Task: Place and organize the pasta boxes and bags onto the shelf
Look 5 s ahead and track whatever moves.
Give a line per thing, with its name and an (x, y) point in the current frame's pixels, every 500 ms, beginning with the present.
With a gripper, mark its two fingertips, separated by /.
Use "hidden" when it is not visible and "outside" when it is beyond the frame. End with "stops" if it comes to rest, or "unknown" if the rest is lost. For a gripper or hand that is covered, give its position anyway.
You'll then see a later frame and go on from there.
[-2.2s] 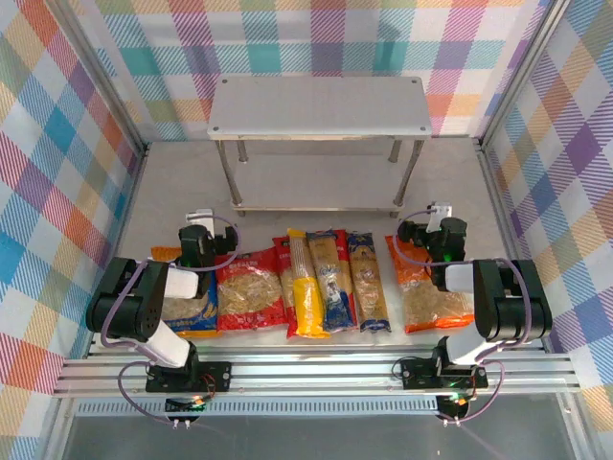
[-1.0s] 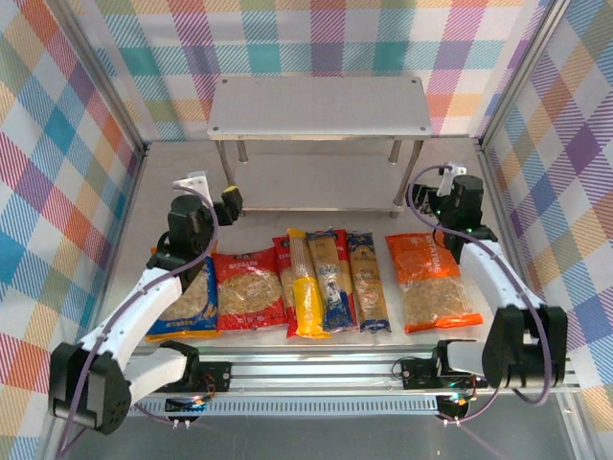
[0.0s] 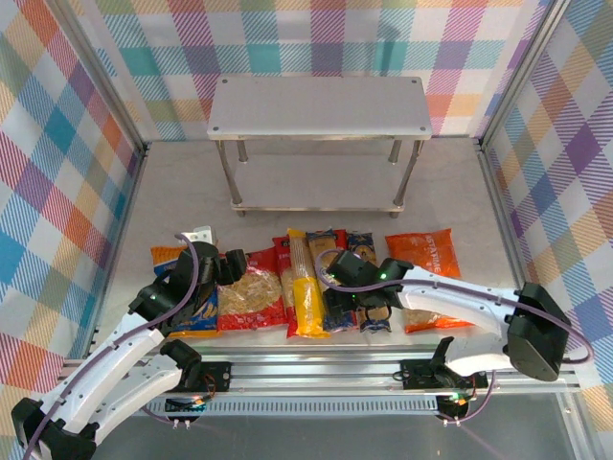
blue-ended spaghetti bag: (330, 280) (330, 280) (330, 279) (329, 277) (345, 243) (360, 199) (366, 185) (369, 179) stops
robot's left gripper: (211, 258)/(238, 254) (212, 259)/(239, 254) (211, 261)/(238, 257) (210, 261)/(237, 256) (211, 261)/(238, 257) (212, 262)/(238, 257) (211, 262)/(238, 258) (213, 263)/(239, 259) (212, 263)/(240, 259) (213, 264)/(240, 260) (216, 270)/(242, 267)
robot's right gripper: (332, 304)/(361, 297) (322, 303)/(351, 295) (322, 302)/(344, 297) (333, 296)/(334, 296) (344, 265)/(350, 264) (362, 214)/(368, 213) (363, 201)/(369, 200) (372, 195)/(378, 194) (365, 192)/(387, 189) (365, 200)/(392, 198) (368, 280)/(397, 278)

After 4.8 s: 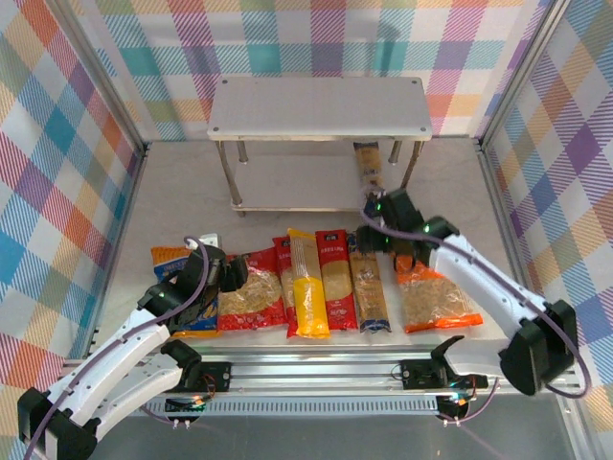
dark navy spaghetti bag: (368, 282) (368, 282) (368, 282) (369, 282) (369, 279) (359, 258) (347, 233) (346, 213) (349, 194) (351, 175) (348, 175)
robot's left gripper: (214, 268)/(240, 264) (226, 273)/(251, 271) (229, 274)/(254, 273) stops
robot's right gripper: (364, 238)/(393, 236) (365, 297)/(395, 296) (359, 305)/(389, 305) (359, 311)/(385, 310) (370, 307)/(372, 307) (378, 311)/(384, 311) (353, 270)/(359, 269) (343, 217)/(349, 217) (345, 204)/(351, 203) (347, 196)/(357, 196) (337, 189)/(363, 190)

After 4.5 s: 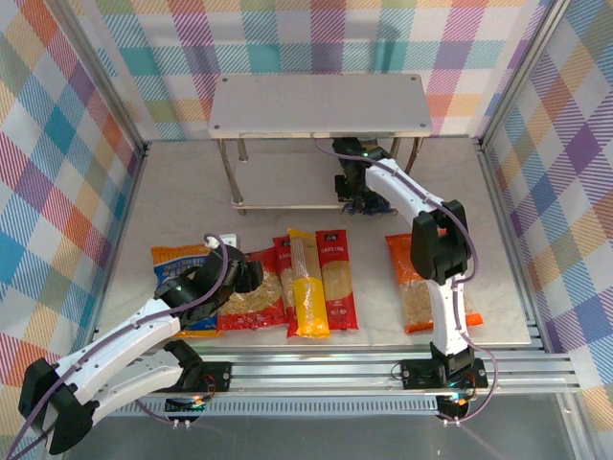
yellow spaghetti bag: (307, 284) (307, 284) (307, 284) (307, 284) (308, 283) (308, 282) (308, 282) (295, 270) (292, 264) (301, 259) (300, 262)
red spaghetti bag: (296, 287) (296, 287) (296, 287) (296, 287) (296, 287) (296, 285) (297, 283) (282, 273) (279, 269) (290, 273) (291, 275)
robot's left gripper: (231, 268)/(256, 267) (230, 269)/(256, 269) (243, 277)/(268, 280) (282, 286)/(311, 291) (290, 297)/(320, 299) (299, 297)/(317, 298) (307, 295)/(311, 295) (288, 282)/(291, 283) (287, 278)/(290, 278) (294, 272)/(298, 272) (293, 275)/(297, 276)
robot's right gripper: (347, 196)/(357, 196) (337, 189)/(362, 189) (345, 208)/(374, 205) (361, 237)/(390, 236) (362, 241)/(392, 240) (360, 243)/(390, 242) (359, 242)/(389, 242) (358, 243)/(387, 243) stops

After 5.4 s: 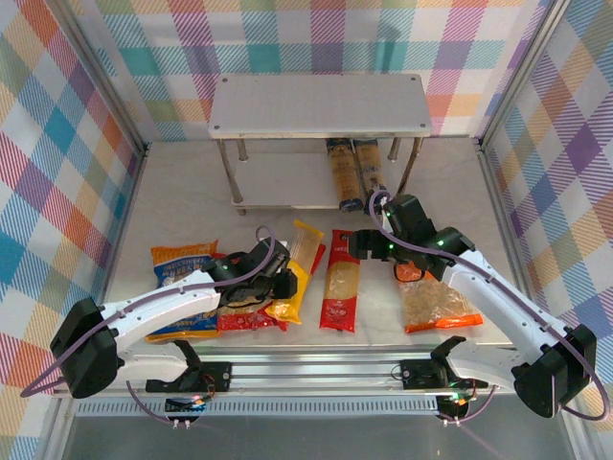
yellow spaghetti bag: (296, 272) (318, 285) (318, 285) (318, 285) (320, 285) (323, 285) (319, 286) (317, 293) (325, 297) stops
red spaghetti bag: (342, 280) (349, 281) (349, 281) (349, 281) (350, 281) (355, 281) stops
robot's left gripper: (288, 285)/(294, 285) (291, 278)/(306, 279) (304, 297)/(321, 301) (300, 302)/(320, 308) (308, 305)/(328, 310) (325, 307)/(331, 308) (308, 292)/(312, 293) (293, 266)/(296, 266) (312, 304)/(328, 310) (313, 314)/(338, 322) (305, 316)/(332, 325)
robot's right gripper: (353, 245)/(382, 245) (353, 245)/(382, 245) (356, 245)/(386, 246) (357, 246)/(387, 246) (358, 246)/(388, 247) (358, 246)/(388, 247) (359, 247)/(390, 247) (360, 244)/(390, 245) stops

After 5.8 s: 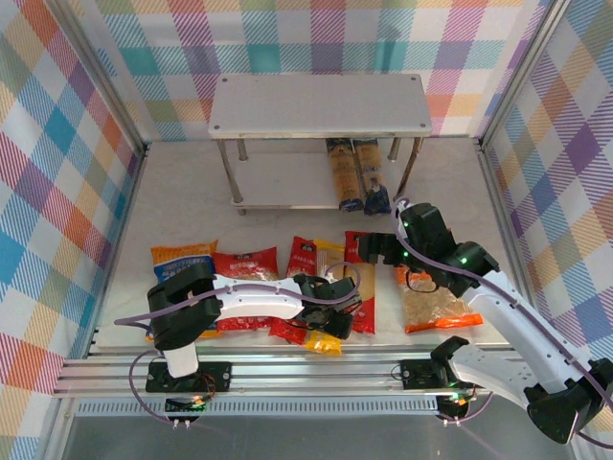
yellow spaghetti bag: (328, 297) (333, 292) (307, 288) (292, 280) (292, 280) (292, 280) (289, 277) (284, 272) (287, 262) (302, 221) (312, 183)
red spaghetti bag: (359, 282) (365, 285) (350, 285) (336, 284) (335, 283) (334, 283) (334, 286) (334, 291) (342, 294) stops
robot's left gripper: (317, 319)/(342, 329) (330, 321)/(332, 321) (303, 313)/(306, 314) (289, 303)/(293, 304) (288, 302)/(292, 303) (288, 303)/(292, 304) (287, 301)/(291, 301) (280, 296)/(284, 297) (278, 291)/(283, 293) (298, 241)/(304, 242) (312, 204)/(317, 204)
robot's right gripper: (363, 245)/(396, 246) (363, 245)/(396, 246) (363, 245)/(396, 246) (362, 248)/(393, 249) (332, 279)/(346, 278) (319, 280)/(332, 278) (320, 284)/(334, 282) (327, 291)/(341, 289) (334, 290)/(350, 288) (360, 250)/(383, 246) (374, 246)/(400, 241)

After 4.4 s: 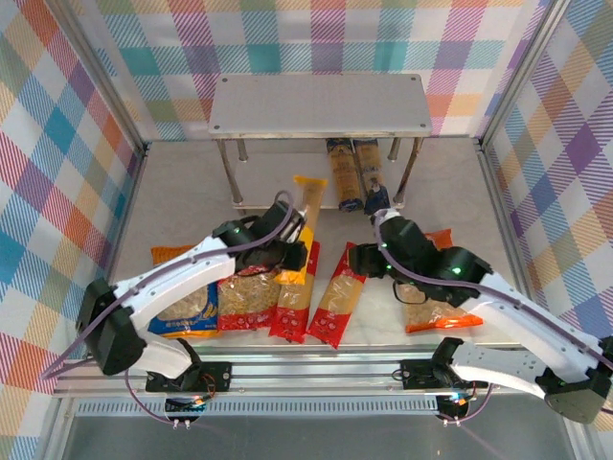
yellow spaghetti bag: (301, 230) (309, 186) (317, 178) stops
red spaghetti bag: (342, 294) (342, 294) (342, 294) (342, 294) (342, 294) (342, 294) (342, 294) (346, 292) (352, 289) (351, 288) (323, 290)
robot's left gripper: (295, 255)/(300, 256) (309, 209)/(314, 209) (316, 194)/(321, 194) (308, 193)/(327, 194) (295, 192)/(320, 196) (317, 285)/(340, 304) (320, 308)/(347, 330) (318, 312)/(345, 335) (325, 318)/(338, 328) (333, 319)/(336, 322) (300, 311)/(304, 314)
robot's right gripper: (353, 254)/(375, 251) (372, 248)/(397, 243) (381, 242)/(407, 237) (384, 245)/(413, 240) (379, 245)/(415, 239) (373, 248)/(412, 242) (372, 248)/(410, 243) (373, 248)/(411, 243) (374, 247)/(411, 243) (374, 247)/(411, 243) (368, 246)/(406, 242)

